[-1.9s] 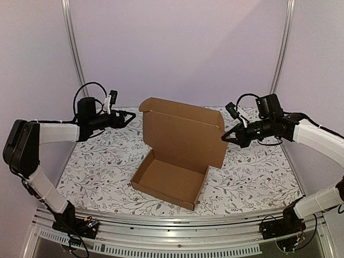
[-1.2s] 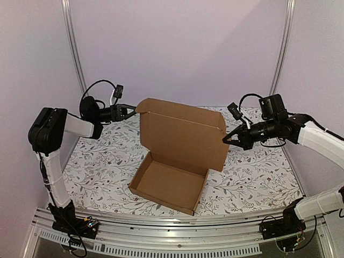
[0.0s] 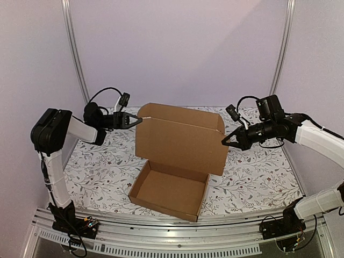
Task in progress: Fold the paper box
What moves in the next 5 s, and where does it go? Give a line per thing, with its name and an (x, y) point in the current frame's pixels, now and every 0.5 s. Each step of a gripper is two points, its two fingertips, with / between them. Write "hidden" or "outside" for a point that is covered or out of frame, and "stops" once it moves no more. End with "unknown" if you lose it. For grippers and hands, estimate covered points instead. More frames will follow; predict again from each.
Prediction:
brown cardboard box: (176, 161) (175, 159) (174, 156) (173, 156) (172, 161) (172, 166) (175, 167) (180, 167) (185, 167) (190, 162) (201, 164)
robot's left gripper: (142, 120)/(142, 120) (137, 121)/(137, 121) (143, 123)/(143, 123) (144, 125)/(144, 125) (140, 138)/(141, 138) (140, 144)/(140, 144) (143, 149)/(143, 149) (146, 158)/(147, 158) (153, 163)/(154, 163) (158, 166)/(159, 166) (170, 170)/(170, 170)
robot's right gripper: (223, 142)/(223, 142) (221, 139)/(221, 139) (216, 139)/(216, 139) (211, 140)/(211, 140) (206, 144)/(206, 144) (205, 148)/(205, 148) (207, 149)/(207, 149) (209, 154)/(209, 154) (208, 157)/(214, 156) (214, 161)/(224, 159) (227, 148)/(238, 144)

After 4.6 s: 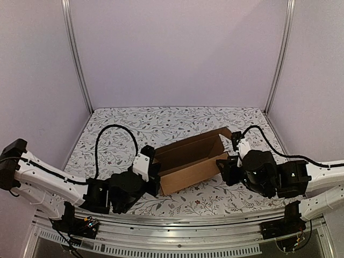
brown cardboard box: (191, 162) (203, 164) (201, 174) (194, 171) (190, 170) (191, 171) (193, 165) (196, 160) stops
robot's left gripper: (160, 166)/(160, 166) (172, 171)/(172, 171) (184, 185)/(184, 185) (186, 193)/(186, 193) (185, 191)/(193, 203) (175, 186)/(188, 203) (165, 174)/(178, 186) (152, 166)/(166, 176) (149, 158)/(165, 166) (158, 157)/(170, 157) (172, 175)/(178, 166)
robot's right gripper: (216, 162)/(227, 159) (226, 143)/(236, 139) (207, 135)/(216, 131) (204, 150)/(211, 148) (201, 153)/(202, 153) (201, 158)/(201, 158) (202, 155)/(202, 155) (204, 146)/(206, 145) (224, 129)/(235, 126) (220, 134)/(230, 133) (217, 134)/(227, 135)

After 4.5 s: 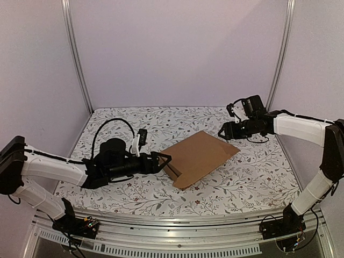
brown cardboard box: (196, 160) (197, 160) (198, 160) (199, 160) (200, 161) (199, 163) (196, 165) (193, 166) (191, 167) (192, 168) (194, 167)
robot's left gripper: (159, 158)/(170, 157) (173, 175)/(179, 166) (182, 170)/(185, 159) (185, 174)/(188, 163) (187, 177)/(191, 168) (189, 175)/(191, 169) (185, 176)/(187, 170) (174, 180)/(177, 174) (161, 182)/(167, 176) (160, 182)/(168, 177) (159, 184)/(168, 180)
robot's right gripper: (219, 134)/(230, 134) (217, 134)/(227, 135) (217, 137)/(226, 136) (218, 139)/(224, 139) (219, 140)/(223, 140) (219, 141)/(223, 141) (217, 150)/(221, 150) (215, 153)/(218, 153) (215, 155)/(219, 154) (214, 155)/(220, 154) (217, 152)/(224, 150)

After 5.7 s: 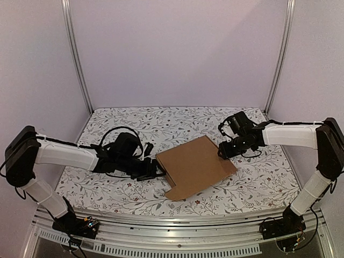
brown cardboard box: (194, 168) (194, 168) (189, 169) (177, 171) (174, 171) (174, 171) (174, 171) (175, 171) (177, 173) (181, 176) (181, 176)
robot's left gripper: (155, 176)/(165, 173) (164, 175)/(173, 173) (160, 172)/(164, 171) (144, 166)/(150, 165) (140, 166)/(146, 165) (137, 163)/(146, 162) (133, 164)/(144, 162) (131, 165)/(143, 162) (135, 167)/(147, 163) (140, 171)/(152, 164) (145, 177)/(155, 167)
robot's right gripper: (219, 154)/(227, 151) (218, 156)/(224, 154) (214, 159)/(220, 157) (200, 172)/(208, 169) (198, 171)/(216, 167) (208, 151)/(225, 153) (204, 157)/(212, 159) (205, 161)/(210, 164) (208, 161)/(209, 161) (210, 161)/(210, 161) (211, 161)/(211, 161)

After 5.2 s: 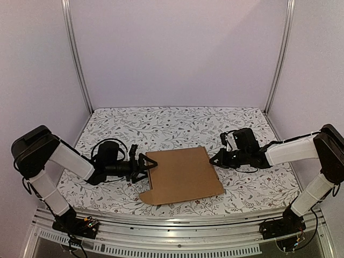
brown cardboard box: (182, 176) (182, 175) (183, 174) (181, 169) (173, 164) (162, 167) (157, 178) (155, 181) (152, 185) (152, 190) (151, 191)
robot's left gripper: (149, 174)/(157, 164) (153, 172)/(158, 162) (154, 169)/(157, 162) (152, 161)/(152, 153) (142, 153)/(140, 143) (133, 155)/(129, 145) (130, 160)/(126, 150) (128, 160)/(123, 152) (126, 162)/(119, 154) (126, 165)/(119, 158) (126, 165)/(119, 159)
robot's right gripper: (211, 161)/(211, 161) (212, 161)/(212, 161) (213, 162)/(213, 162) (216, 151)/(224, 150) (221, 149)/(226, 130) (219, 180)/(221, 143) (213, 181)/(212, 160) (209, 183)/(207, 165) (207, 189)/(203, 174) (201, 192)/(194, 181) (198, 191)/(194, 183)

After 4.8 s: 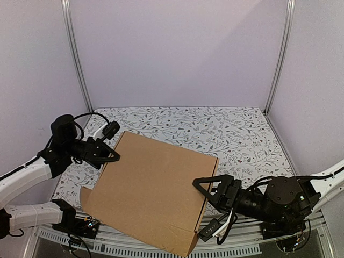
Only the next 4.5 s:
brown cardboard box: (152, 192) (151, 190) (158, 181) (163, 171) (165, 170) (166, 172) (165, 174) (165, 170) stops
robot's left gripper: (126, 165)/(119, 158) (127, 166)/(118, 156) (117, 154)/(119, 150) (103, 143)/(110, 143) (103, 146)/(112, 148) (110, 152)/(122, 154) (118, 155)/(126, 157) (124, 156)/(126, 157) (124, 151)/(126, 151) (126, 153)/(126, 153)
robot's right gripper: (199, 192)/(193, 183) (198, 192)/(194, 182) (204, 193)/(203, 177) (202, 188)/(205, 169) (199, 190)/(199, 175) (198, 194)/(198, 181) (199, 195)/(198, 182) (195, 192)/(195, 179) stops

